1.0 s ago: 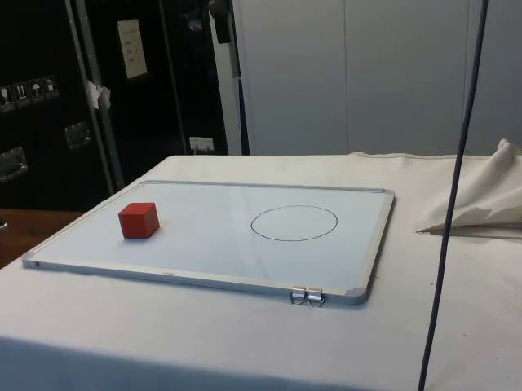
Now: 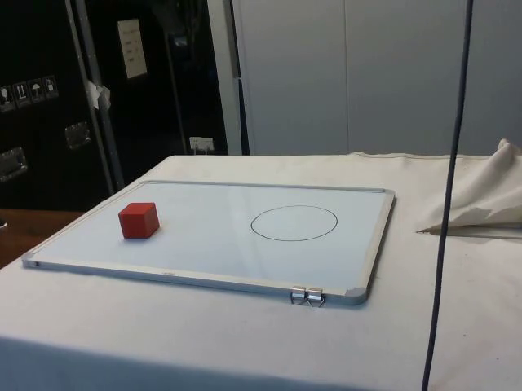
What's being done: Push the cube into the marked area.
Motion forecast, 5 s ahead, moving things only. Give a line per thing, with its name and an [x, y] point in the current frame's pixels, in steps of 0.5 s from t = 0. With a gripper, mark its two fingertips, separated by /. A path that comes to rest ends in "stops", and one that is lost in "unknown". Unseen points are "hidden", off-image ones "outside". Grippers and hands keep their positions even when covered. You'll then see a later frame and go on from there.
red cube: [139, 221] [139, 221] [139, 221] [139, 221] [139, 221] [139, 221] [146, 220] [159, 216] [171, 213] [183, 214] [196, 215]
robot gripper: [184, 71]/[187, 69] [153, 92]/[156, 90] [125, 123]/[128, 121] [107, 154]/[111, 152] [100, 185]/[103, 183] [107, 210]/[110, 208] [122, 227]/[125, 225] [140, 227]/[143, 225] [153, 219]/[156, 217] [165, 217]/[168, 216] [177, 219]/[181, 217]

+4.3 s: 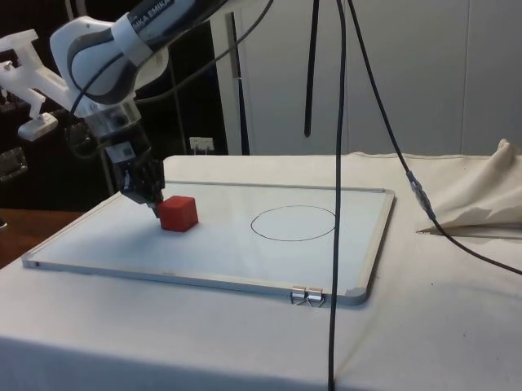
red cube: [178, 213] [191, 214] [204, 215] [218, 216] [232, 216] [246, 216] [263, 216] [285, 215] stops
robot gripper: [160, 217]/[163, 215] [172, 218]/[176, 216] [185, 220]/[188, 218] [197, 222]/[201, 219] [211, 222]/[214, 219] [226, 222]/[228, 219] [243, 221]/[245, 219] [265, 220]/[268, 218] [239, 212]/[242, 210] [214, 206]/[217, 204] [195, 206]/[198, 204]

